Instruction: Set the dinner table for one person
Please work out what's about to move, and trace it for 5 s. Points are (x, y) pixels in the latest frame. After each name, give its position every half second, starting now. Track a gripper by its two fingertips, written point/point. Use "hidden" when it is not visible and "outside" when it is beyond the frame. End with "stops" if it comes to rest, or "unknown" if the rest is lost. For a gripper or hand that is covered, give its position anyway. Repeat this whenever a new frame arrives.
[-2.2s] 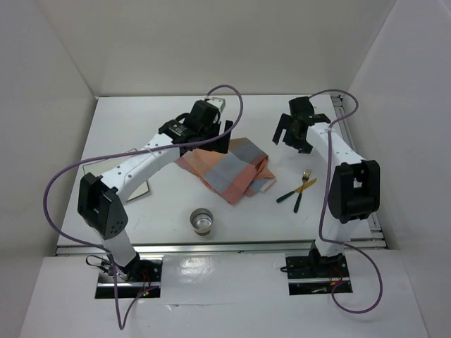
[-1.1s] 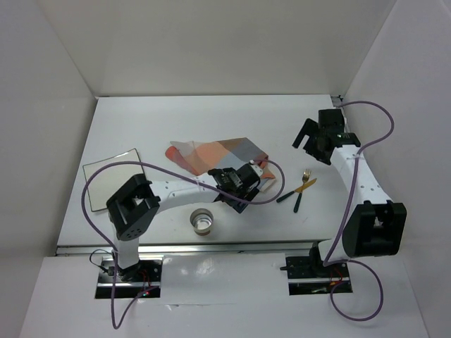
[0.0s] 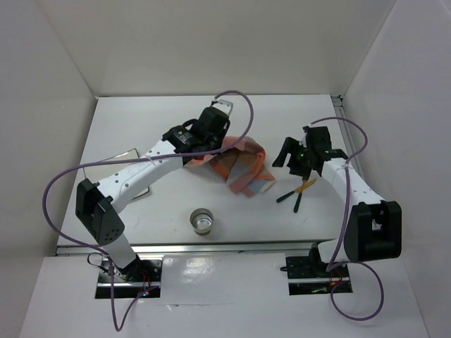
checkered cloth placemat: (235, 163) (224, 158) (218, 153) (218, 153) (214, 148) (211, 140) (213, 127) (219, 105) (220, 96) (215, 125) (210, 146)
robot's left gripper: (216, 145)/(216, 145) (210, 134)/(210, 134) (208, 128)/(208, 128) (208, 129)/(208, 129) (196, 120)/(196, 120) (158, 88)/(158, 88) (148, 82)/(148, 82) (160, 58)/(160, 58) (156, 55)/(156, 55) (149, 143)/(163, 135) (141, 136)/(147, 133)
robot's right gripper: (273, 165)/(289, 171) (235, 185)/(247, 187) (232, 189)/(243, 194) (232, 188)/(238, 192) (244, 176)/(244, 176) (280, 130)/(280, 130) (294, 112)/(294, 112) (296, 63)/(296, 63) (285, 59)/(285, 59) (274, 131)/(292, 133) (283, 142)/(289, 144)

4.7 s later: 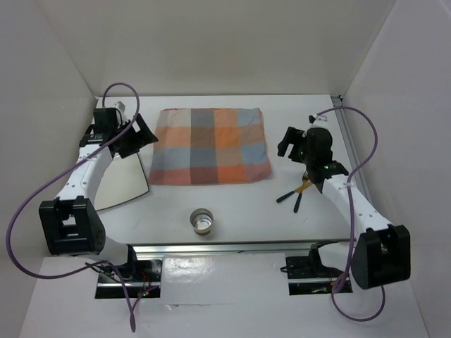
checkered cloth placemat: (210, 146) (210, 146) (210, 146) (210, 146) (215, 155) (220, 160) stops
robot's left gripper: (139, 149)/(157, 139) (160, 142)/(160, 142) (167, 163)/(167, 163) (167, 168)/(167, 168) (169, 179)/(169, 179) (171, 181)/(171, 181) (167, 181)/(167, 181) (150, 163)/(162, 158) (124, 173)/(134, 164) (120, 187)/(130, 170) (120, 183)/(130, 166)
robot's right gripper: (280, 145)/(300, 149) (263, 140)/(264, 140) (264, 171)/(275, 178) (268, 169)/(268, 169) (276, 181)/(276, 181) (281, 190)/(281, 190) (282, 191)/(282, 191) (276, 176)/(292, 184) (250, 160)/(268, 164) (224, 168)/(244, 167) (203, 204)/(220, 193)

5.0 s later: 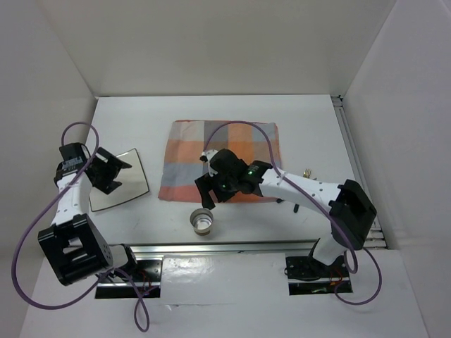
metal cup: (202, 221) (201, 215) (211, 183) (261, 129) (269, 122) (268, 128) stops
robot's left gripper: (120, 183)/(130, 166) (119, 182)/(129, 165) (116, 176)/(126, 159) (117, 174)/(128, 159) (117, 175)/(129, 160) (114, 175)/(127, 158) (93, 185)/(105, 164) (94, 212)/(97, 191) (93, 217)/(97, 196) (96, 217)/(100, 195) (101, 206)/(104, 189)
robot's right gripper: (203, 206)/(220, 195) (209, 216)/(212, 214) (218, 163)/(218, 163) (271, 127)/(271, 127) (278, 122)/(278, 122) (265, 125)/(285, 129) (267, 101)/(288, 106) (252, 115)/(272, 119) (247, 117)/(267, 120) (245, 118)/(265, 120) (244, 119)/(264, 121)

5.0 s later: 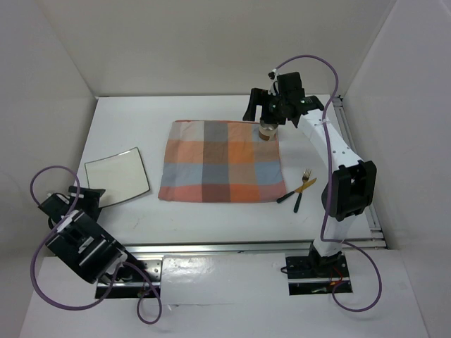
square white plate: (118, 178) (122, 173) (122, 171) (124, 169) (123, 166) (126, 159) (129, 136) (188, 145) (208, 154) (218, 149) (221, 150)
robot's left gripper: (100, 207)/(103, 190) (106, 199)/(108, 182) (102, 199)/(104, 182) (103, 195)/(103, 191) (100, 187)/(101, 184) (101, 173)/(101, 171) (94, 148)/(95, 146) (160, 146)/(161, 145) (183, 161)/(184, 159) (193, 158)/(194, 157) (199, 160)/(200, 158)
robot's right gripper: (244, 119)/(264, 121) (241, 121)/(261, 123) (239, 124)/(259, 126) (237, 128)/(257, 130) (233, 130)/(253, 132) (234, 129)/(254, 131) (237, 126)/(257, 128) (257, 116)/(278, 119) (264, 123)/(286, 126) (267, 128)/(289, 131) (269, 130)/(292, 133)

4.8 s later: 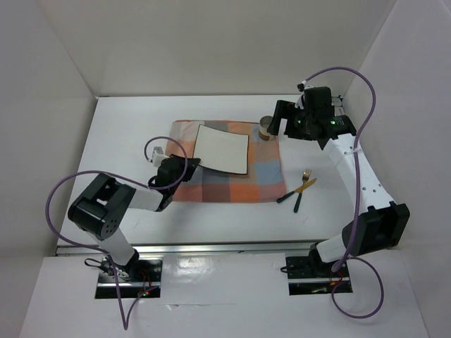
gold fork with dark handle: (302, 191) (302, 191) (302, 191) (302, 191) (302, 191) (302, 191) (302, 191) (302, 191) (302, 190) (277, 153) (201, 147)
robot's left gripper: (198, 160)/(199, 158) (200, 162)/(201, 160) (200, 167)/(201, 165) (203, 166)/(203, 165) (199, 176)/(207, 160) (189, 172)/(199, 154) (188, 123)/(207, 112) (182, 130)/(203, 123) (172, 122)/(193, 114) (163, 124)/(183, 115) (125, 124)/(147, 111)
robot's right gripper: (269, 130)/(291, 133) (269, 130)/(291, 133) (269, 130)/(291, 134) (268, 132)/(291, 136) (268, 135)/(290, 139) (269, 150)/(291, 155) (291, 186)/(303, 195) (294, 194)/(304, 202) (295, 200)/(298, 202) (297, 167)/(301, 169) (200, 163)/(204, 162)

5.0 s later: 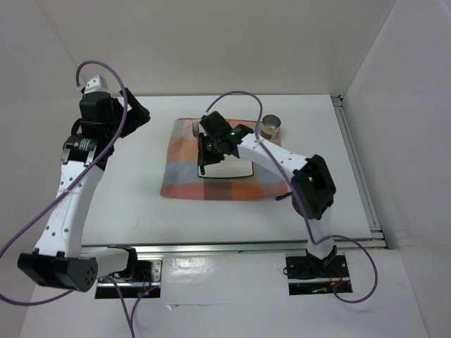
gold fork with dark handle: (199, 148) (186, 152) (183, 157) stops
gold knife with dark handle: (298, 190) (298, 190) (298, 190) (298, 190) (298, 190) (298, 190) (297, 190) (296, 171) (272, 149) (267, 161) (267, 164)
robot's left gripper: (125, 124)/(146, 111) (122, 128)/(143, 114) (115, 129)/(137, 115) (118, 129)/(140, 117) (140, 135)/(161, 127) (145, 137)/(167, 129) stops
robot's right gripper: (200, 163)/(204, 163) (185, 166)/(188, 166) (180, 166)/(188, 167) (180, 158)/(192, 160) (275, 172)/(287, 179) (292, 186)/(300, 194) (288, 191)/(295, 199) (297, 192)/(299, 194) (267, 149)/(270, 149) (269, 169)/(272, 169) (267, 171)/(270, 171)

